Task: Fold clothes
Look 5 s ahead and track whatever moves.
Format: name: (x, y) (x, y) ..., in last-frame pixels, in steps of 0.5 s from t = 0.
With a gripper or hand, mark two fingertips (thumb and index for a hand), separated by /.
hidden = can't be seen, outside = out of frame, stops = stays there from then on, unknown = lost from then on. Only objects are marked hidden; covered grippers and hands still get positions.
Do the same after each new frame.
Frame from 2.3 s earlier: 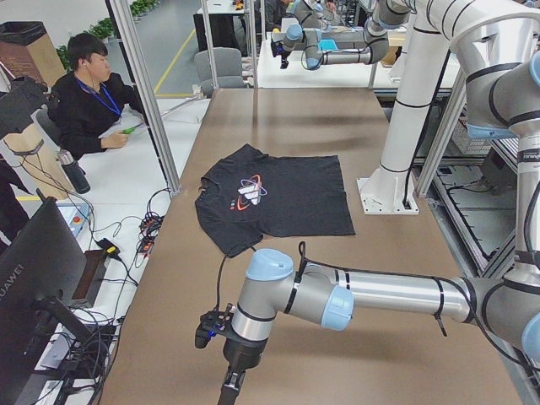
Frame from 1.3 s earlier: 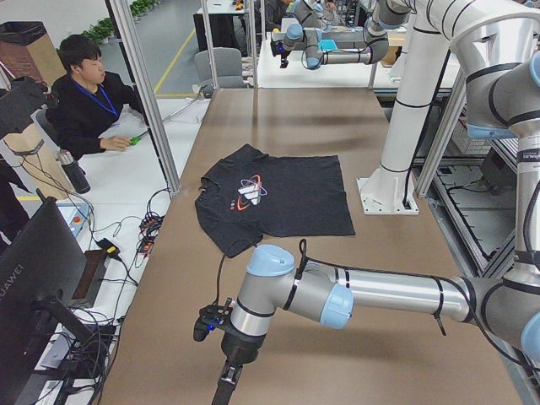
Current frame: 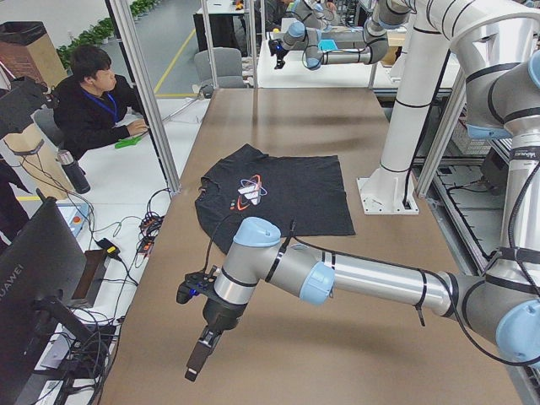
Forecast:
green-handled reacher tool: (160, 121) (159, 122) (158, 122) (157, 122) (156, 122) (156, 123) (155, 123) (154, 123) (154, 124) (153, 126) (151, 128)
left gripper: (188, 381)/(192, 375) (184, 346)/(187, 341) (179, 312)/(182, 307) (184, 286)/(186, 281) (203, 272)/(205, 267) (213, 266)/(215, 261) (219, 263)/(221, 259) (225, 260)/(227, 256) (226, 257)/(227, 255) (230, 232)/(231, 230) (234, 204)/(235, 202)
right gripper: (275, 70)/(278, 68) (262, 91)/(264, 89) (249, 112)/(251, 109) (242, 128)/(243, 125) (243, 135)/(244, 132) stops
hand on the right: outside outside outside (162, 117)/(167, 116) (167, 119)/(175, 117) (169, 117)/(178, 115) (169, 115)/(177, 113) (170, 112)/(177, 111) (168, 113)/(175, 111) (167, 115)/(174, 113) (166, 117)/(173, 115)

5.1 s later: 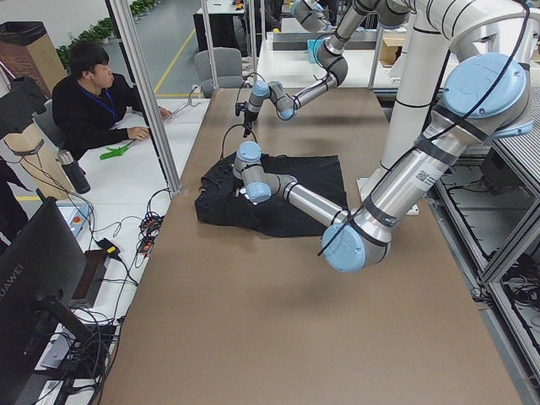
left gripper: (235, 197)/(236, 195) (241, 190)/(242, 189) (246, 185)/(247, 183) (246, 185)/(247, 183) (246, 185)/(247, 183) (246, 185)/(247, 183) (246, 185)/(247, 183) (242, 189)/(243, 187) (238, 194)/(238, 191) (236, 199)/(237, 196) (234, 205)/(235, 201)
right gripper: (244, 138)/(246, 136) (244, 140)/(246, 138) (245, 142)/(246, 140) (244, 145)/(246, 143) (244, 148)/(246, 145) (245, 148)/(246, 146) (245, 148)/(246, 146) (242, 146)/(242, 145) (237, 145)/(238, 143) (241, 152)/(242, 150) (246, 160)/(247, 158)
hand on the right: (166, 117)/(173, 116) (166, 117)/(173, 116) (167, 117)/(174, 115) (176, 109)/(185, 104) (183, 103)/(194, 95) (181, 105)/(192, 99) (180, 108)/(190, 102) stops

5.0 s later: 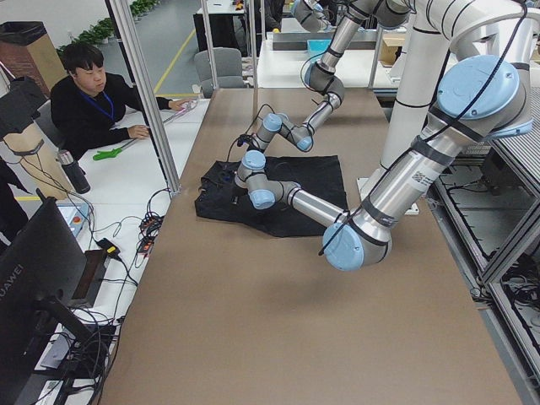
left gripper: (234, 205)/(235, 201) (235, 204)/(236, 199) (239, 203)/(241, 199) (278, 212)/(279, 208) (317, 221)/(318, 216) (347, 228)/(348, 223) (349, 231)/(349, 226) stops
right gripper: (246, 160)/(247, 159) (249, 161)/(250, 160) (255, 162)/(256, 160) (282, 160)/(283, 158) (310, 158)/(311, 155) (331, 156)/(332, 154) stops

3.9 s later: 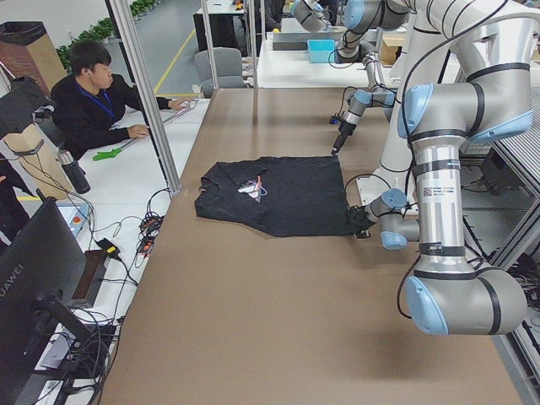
black printed T-shirt: (277, 194) (277, 194) (277, 194) (277, 194) (277, 194) (277, 194) (275, 192) (274, 190) (287, 190) (300, 190) (309, 191)
left gripper: (352, 236)/(352, 232) (352, 234)/(352, 231) (351, 233)/(351, 230) (351, 231)/(351, 229) (351, 231)/(351, 229) (351, 230)/(351, 229) (345, 215)/(345, 213) (340, 200)/(340, 199) (341, 192)/(341, 191) (341, 184)/(341, 183) (337, 180)/(337, 178)
right gripper: (332, 156)/(333, 154) (331, 156)/(333, 154) (330, 156)/(332, 154) (330, 156)/(332, 154) (330, 157)/(332, 155) (331, 157)/(332, 155) (331, 149)/(332, 147) (331, 141)/(332, 139) (336, 133)/(337, 131) (342, 124)/(343, 122) (340, 119)/(341, 117)

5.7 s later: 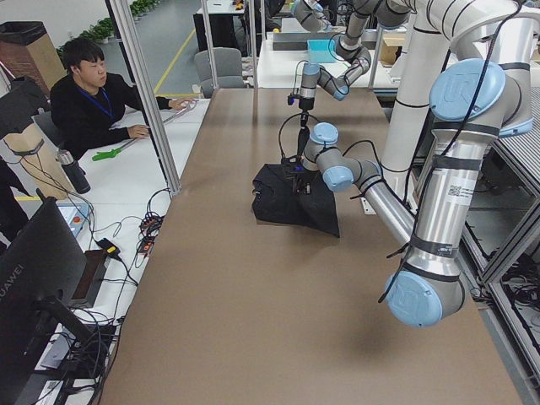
black printed T-shirt: (300, 194) (295, 194) (293, 195) (291, 197) (289, 198) stops
left gripper: (305, 193)/(306, 192) (286, 198)/(287, 196) (276, 201)/(277, 199) (268, 203)/(269, 200) (260, 204)/(261, 201) (269, 214)/(271, 211) (284, 226)/(289, 225) (301, 238)/(307, 237) (314, 244)/(319, 243) (318, 244)/(323, 244) (313, 244)/(316, 244)
right gripper: (303, 128)/(304, 127) (291, 133)/(292, 131) (285, 135)/(286, 133) (280, 137)/(281, 136) (276, 139)/(276, 138) (274, 142)/(275, 139) stops
hand on the left: (146, 127)/(150, 132) (146, 127)/(150, 132) (146, 127)/(150, 132) (146, 127)/(150, 132) (146, 127)/(150, 132) (146, 127)/(150, 132) (146, 127)/(150, 132) (146, 127)/(150, 132) (134, 113)/(137, 114) (106, 80)/(106, 73) (106, 81)/(107, 73)

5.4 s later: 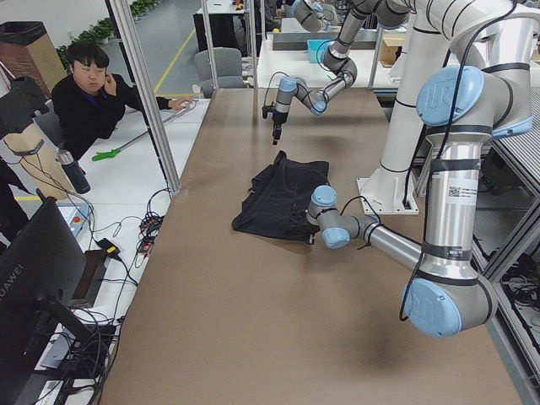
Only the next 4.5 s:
black printed T-shirt: (285, 200) (267, 198) (257, 195) (252, 195) stops
left gripper: (309, 244)/(311, 244) (245, 235)/(248, 235) (218, 210)/(221, 210) (205, 202)/(208, 203) (201, 205)/(205, 206) (196, 208)/(202, 209) (195, 210)/(201, 210) (196, 211)/(202, 211) stops
right gripper: (274, 145)/(276, 142) (274, 145)/(276, 142) (274, 146)/(276, 142) (275, 150)/(277, 147) (277, 158)/(279, 155) (279, 165)/(282, 162) (288, 173)/(292, 171) (298, 178)/(304, 177) stops
hand on the left: (106, 81)/(107, 73) (118, 95)/(115, 94) (136, 115)/(139, 117) (144, 123)/(148, 127) stops

